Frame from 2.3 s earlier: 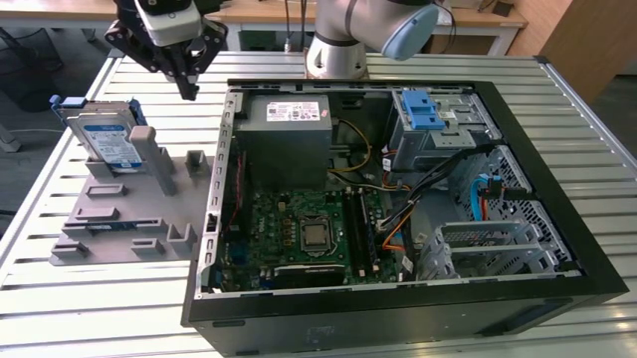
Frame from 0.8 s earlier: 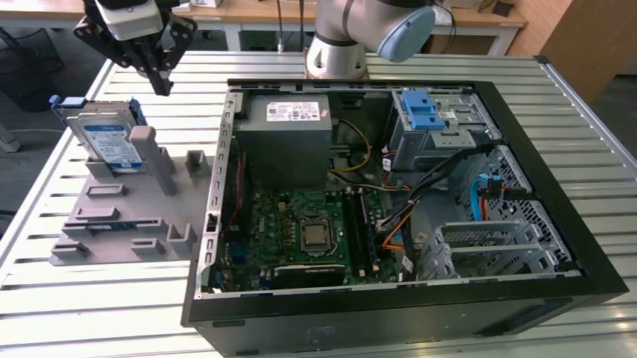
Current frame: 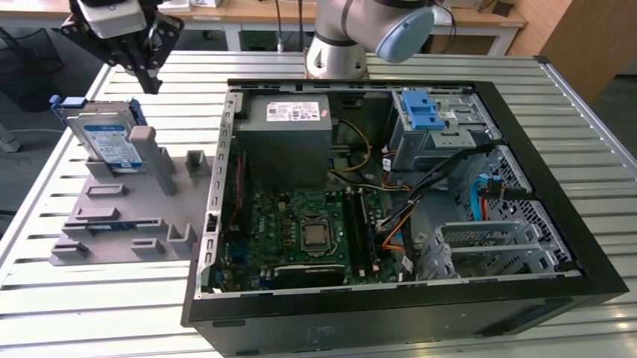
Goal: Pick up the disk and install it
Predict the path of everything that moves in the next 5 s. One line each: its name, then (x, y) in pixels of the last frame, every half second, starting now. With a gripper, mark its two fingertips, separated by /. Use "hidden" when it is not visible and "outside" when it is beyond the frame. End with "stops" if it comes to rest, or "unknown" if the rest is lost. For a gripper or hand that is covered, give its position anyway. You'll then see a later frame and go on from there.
black robot gripper: (147, 92)/(154, 92) (134, 92)/(141, 92) (121, 92)/(128, 92) (107, 93)/(114, 93) (94, 94)/(101, 94) (80, 94)/(87, 94) (66, 94)/(73, 94) (55, 92)/(62, 92) stops

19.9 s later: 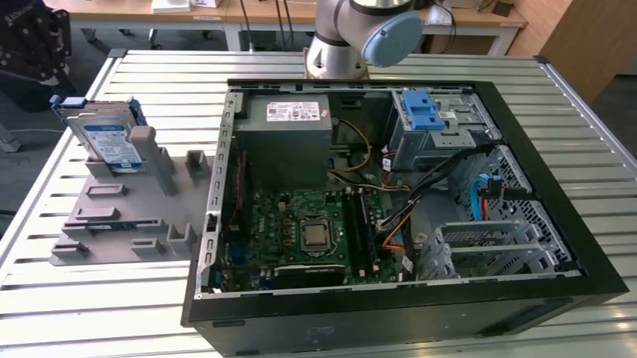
black robot gripper: (66, 100)/(70, 96) (63, 103)/(72, 94) (58, 108)/(79, 87) (59, 112)/(81, 87) (61, 115)/(83, 88) (63, 116)/(86, 91) (66, 119)/(87, 93) (68, 122)/(88, 96) (71, 124)/(90, 98) stops

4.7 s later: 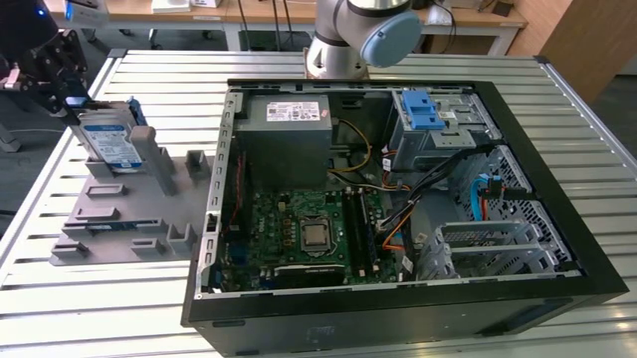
black robot gripper: (74, 126)/(91, 100) (75, 128)/(91, 101) (76, 129)/(92, 102) (78, 129)/(92, 102) (78, 130)/(92, 103) (79, 131)/(91, 104) (80, 131)/(91, 105) (80, 131)/(90, 109) (81, 130)/(89, 112) (82, 130)/(88, 116) (83, 129)/(88, 118)

